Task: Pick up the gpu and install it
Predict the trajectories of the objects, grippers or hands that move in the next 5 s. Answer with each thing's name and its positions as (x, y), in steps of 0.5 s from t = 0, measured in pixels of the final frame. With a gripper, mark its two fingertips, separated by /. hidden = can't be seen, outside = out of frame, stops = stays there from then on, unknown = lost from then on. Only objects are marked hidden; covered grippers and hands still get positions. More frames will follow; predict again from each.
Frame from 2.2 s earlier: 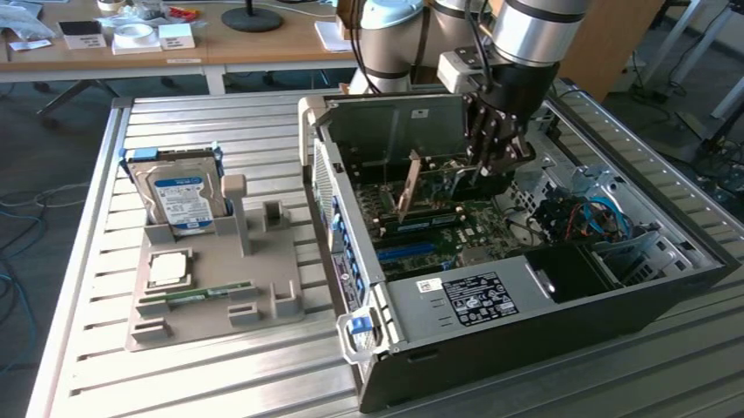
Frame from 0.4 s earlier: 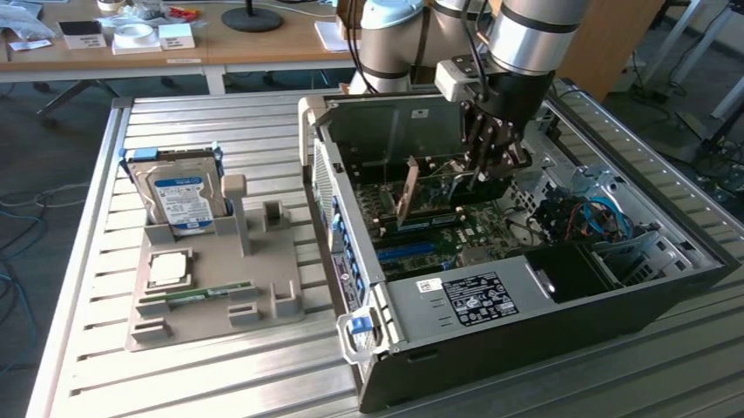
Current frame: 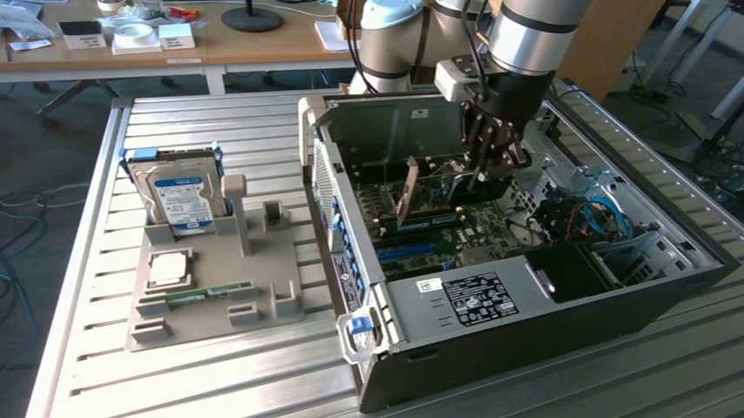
graphics card with metal bracket: (452, 195) (450, 195) (447, 196) (444, 196) (441, 198) (440, 200) stops
gripper: (469, 180)/(475, 188) (466, 180)/(471, 189) (466, 180)/(471, 189) (461, 181)/(466, 190) (457, 182)/(463, 190) (457, 185)/(462, 193) stops

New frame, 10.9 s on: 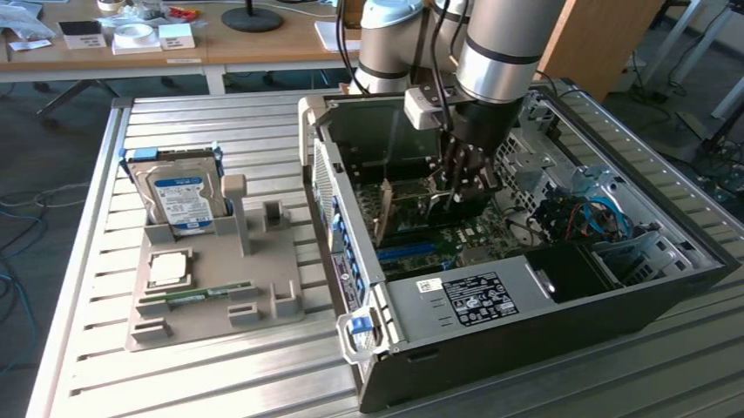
graphics card with metal bracket: (430, 214) (430, 214) (429, 214) (429, 215) (428, 216) (427, 218) (425, 219) (425, 221) (421, 223) (418, 224) (416, 226)
gripper: (447, 199)/(452, 208) (447, 199)/(452, 208) (446, 200)/(451, 209) (446, 200)/(451, 209) (445, 201)/(450, 210) (444, 203)/(448, 212) (442, 205)/(447, 214) (441, 207)/(446, 216) (438, 209)/(443, 218) stops

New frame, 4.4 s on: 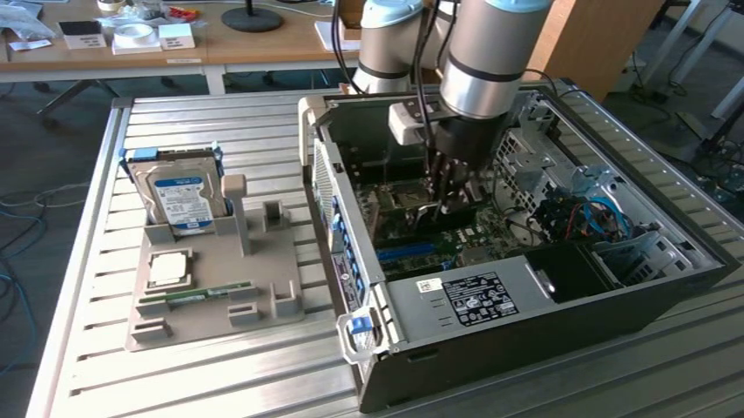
graphics card with metal bracket: (418, 224) (416, 226) (414, 227) (412, 228) (409, 229) (407, 230) (406, 231) (405, 232) stops
gripper: (435, 210)/(440, 219) (433, 211)/(438, 220) (432, 212)/(436, 222) (428, 214)/(433, 223) (426, 215)/(431, 224) (423, 215)/(428, 225) (422, 216)/(427, 225) stops

